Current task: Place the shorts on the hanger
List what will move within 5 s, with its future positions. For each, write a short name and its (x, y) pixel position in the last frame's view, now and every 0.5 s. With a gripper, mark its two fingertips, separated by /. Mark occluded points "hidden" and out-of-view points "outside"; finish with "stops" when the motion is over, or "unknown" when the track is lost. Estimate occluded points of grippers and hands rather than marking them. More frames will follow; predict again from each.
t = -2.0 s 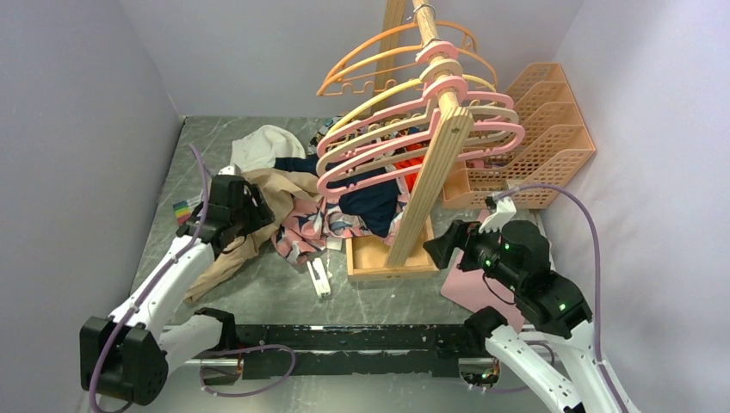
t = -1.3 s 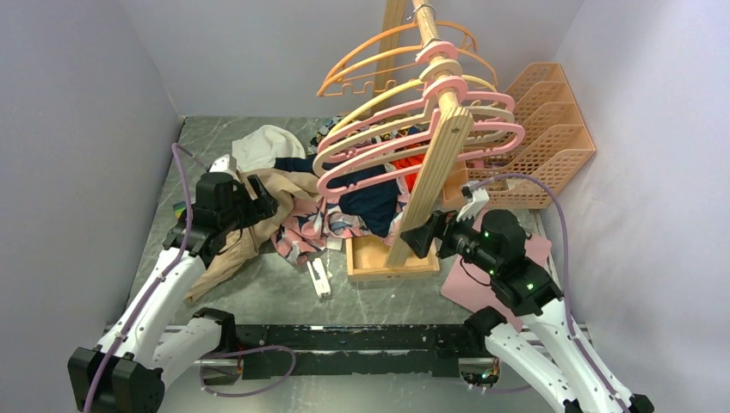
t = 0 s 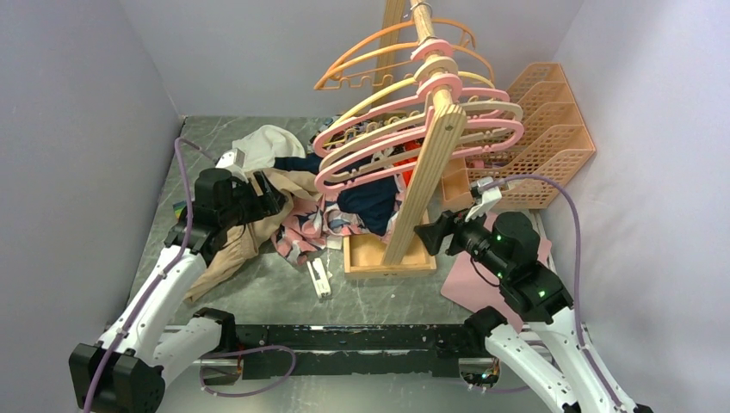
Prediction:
wooden rack with hangers: (409, 141) (409, 141) (409, 141) (410, 141) (419, 139) (432, 136) (439, 136) stops
bright orange shorts: (404, 161) (404, 161) (404, 161) (404, 161) (411, 163) (420, 166) (424, 170) stops
multicolour printed shorts: (342, 136) (342, 136) (342, 136) (342, 136) (344, 136) (349, 136) (351, 136) (351, 136) stops
robot's left gripper: (265, 204)/(287, 199) (268, 210)/(290, 204) (270, 211)/(291, 205) (270, 210)/(291, 204) (272, 210)/(293, 203) (280, 184)/(300, 178) (309, 146)/(328, 142) (351, 157)/(375, 157) (338, 150)/(362, 143) (342, 149)/(366, 142) (348, 163)/(366, 160)
robot's right gripper: (415, 226)/(438, 218) (404, 223)/(430, 209) (399, 213)/(425, 202) (383, 217)/(411, 208) (402, 212)/(425, 211) (429, 208)/(453, 210) (439, 210)/(460, 211) stops

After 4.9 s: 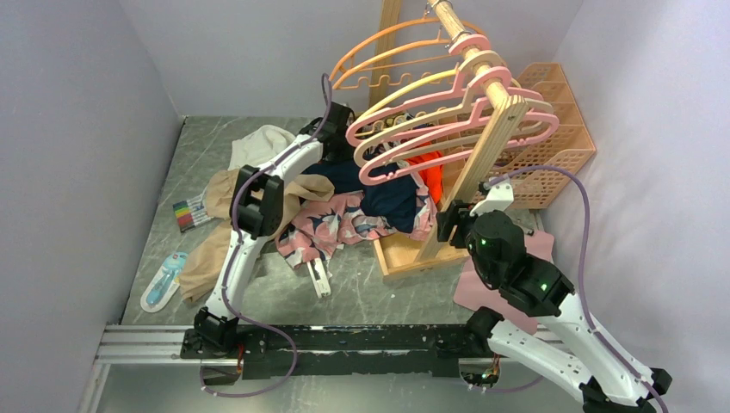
wooden rack with hangers: (439, 136) (437, 136) (422, 136) (416, 134) (416, 133) (416, 133) (414, 131) (406, 129) stops
navy shorts: (368, 187) (368, 188) (363, 191) (360, 192) (355, 192) (355, 192) (353, 192) (347, 190) stops
bright orange shorts: (424, 170) (422, 170) (405, 168) (396, 162) (395, 162) (395, 162) (393, 161) (389, 159) stops
multicolour printed shorts: (357, 137) (355, 138) (338, 143) (325, 144) (309, 150) (307, 149) (307, 149) (307, 148) (308, 147) (314, 145) (316, 145)
robot's left gripper: (345, 161)/(369, 157) (346, 166)/(354, 164) (316, 175)/(322, 172) (301, 186)/(302, 185) (277, 189)/(278, 189) (264, 195)/(286, 180) (263, 196)/(284, 183) (263, 201)/(286, 188) (291, 158)/(316, 146) (318, 171)/(345, 164) (323, 180)/(335, 177)
robot's right gripper: (440, 213)/(464, 213) (439, 214)/(462, 214) (430, 208)/(453, 209) (425, 200)/(445, 201) (425, 202)/(445, 202) (415, 203)/(445, 204) (421, 203)/(441, 204) (401, 198)/(420, 195) (402, 202)/(421, 200) (402, 205)/(425, 202) (401, 208)/(431, 209)

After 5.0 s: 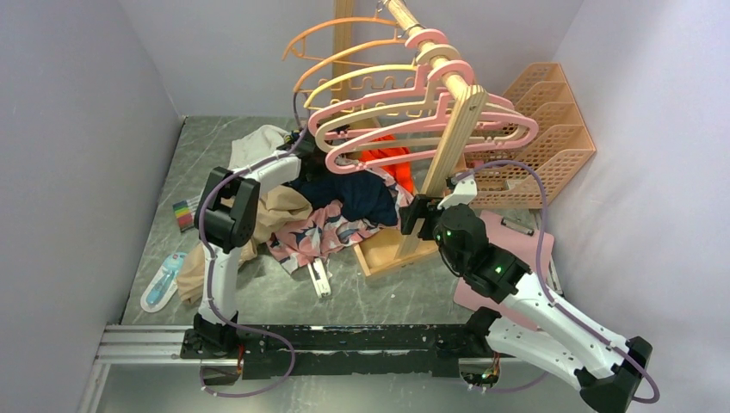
navy shorts: (346, 189) (345, 190) (330, 190) (313, 193) (320, 194) (322, 195) (304, 190) (291, 183) (284, 179) stops
pink patterned shorts: (332, 224) (332, 224) (328, 223) (318, 223) (317, 225) (317, 224) (320, 219) stops
khaki shorts: (241, 230) (241, 230) (235, 232) (227, 236) stops
bright orange shorts: (388, 159) (388, 159) (381, 162) (380, 170) stops
multicolour printed shorts: (316, 145) (316, 145) (307, 148) stops
robot's left gripper: (323, 180)/(335, 177) (320, 179)/(328, 175) (296, 194)/(302, 190) (275, 200)/(278, 197) (288, 187)/(314, 180) (310, 213)/(338, 209) (289, 204)/(292, 203) (240, 198)/(264, 183) (307, 228)/(335, 221) (339, 247)/(365, 239) (347, 250)/(369, 242)

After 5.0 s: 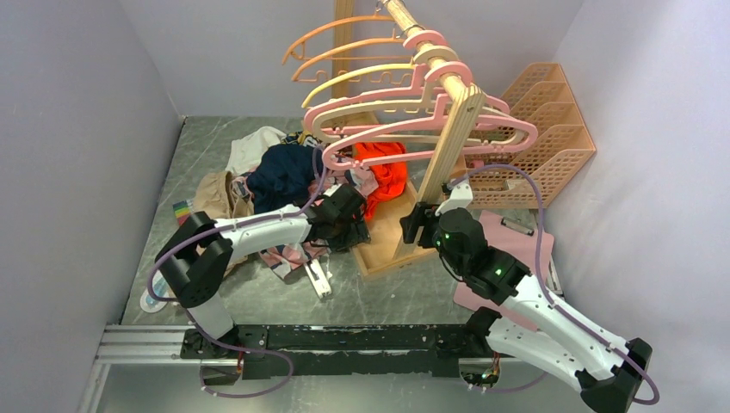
wooden rack with hangers: (405, 133) (405, 133) (400, 133) (399, 133) (410, 133) (417, 133) stops
robot's left gripper: (347, 250)/(369, 242) (354, 249)/(358, 248) (347, 249)/(352, 246) (346, 250)/(352, 247) (359, 251)/(365, 249) (369, 252)/(375, 249) (370, 252)/(377, 249) (373, 250)/(380, 247) (376, 250)/(383, 246) (369, 252)/(376, 248) (352, 263)/(352, 263)
robot's right gripper: (402, 218)/(426, 218) (402, 222)/(424, 222) (397, 223)/(417, 220) (394, 224)/(414, 221) (404, 232)/(435, 236) (414, 255)/(443, 268) (398, 259)/(423, 277) (398, 256)/(418, 275) (403, 261)/(412, 269) (396, 262)/(404, 271) (394, 263)/(403, 271)

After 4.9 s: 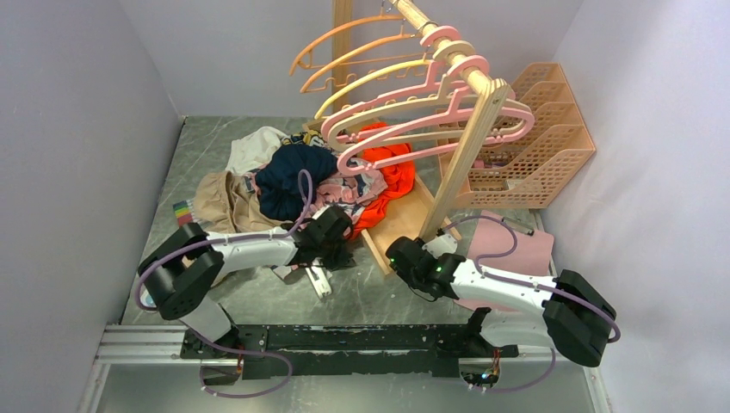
navy shorts: (292, 178) (290, 174) (288, 170) (287, 170) (287, 170) (288, 169) (291, 168) (293, 166) (296, 161) stops
robot's left gripper: (354, 264)/(354, 264) (296, 200)/(309, 192) (283, 123)/(307, 116) (297, 110)/(317, 112) (289, 107)/(311, 113) (282, 98)/(306, 106) (302, 94)/(322, 103) (328, 83)/(348, 97) (330, 81)/(345, 90) (341, 86)/(350, 92) (339, 89)/(347, 94)

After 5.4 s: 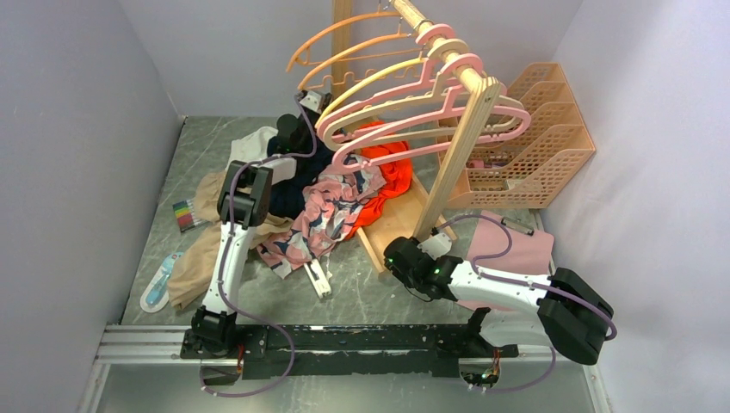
navy shorts: (297, 163) (297, 163) (297, 163) (297, 163) (294, 168) (292, 174) stops
robot's left gripper: (335, 96)/(336, 96) (329, 79)/(351, 94) (341, 90)/(351, 97) (339, 92)/(346, 97) (330, 105)/(331, 105) (298, 98)/(327, 110) (294, 119)/(322, 131) (299, 139)/(327, 150) (298, 152)/(325, 163) (288, 161)/(317, 166) (282, 175)/(310, 180)
robot's right gripper: (388, 262)/(398, 269) (388, 262)/(398, 269) (388, 262)/(397, 269) (387, 261)/(401, 272) (385, 260)/(403, 274) (379, 254)/(404, 268) (385, 260)/(409, 273) (393, 268)/(415, 282) (390, 279)/(416, 290) (382, 291)/(405, 290) (375, 306)/(391, 297)

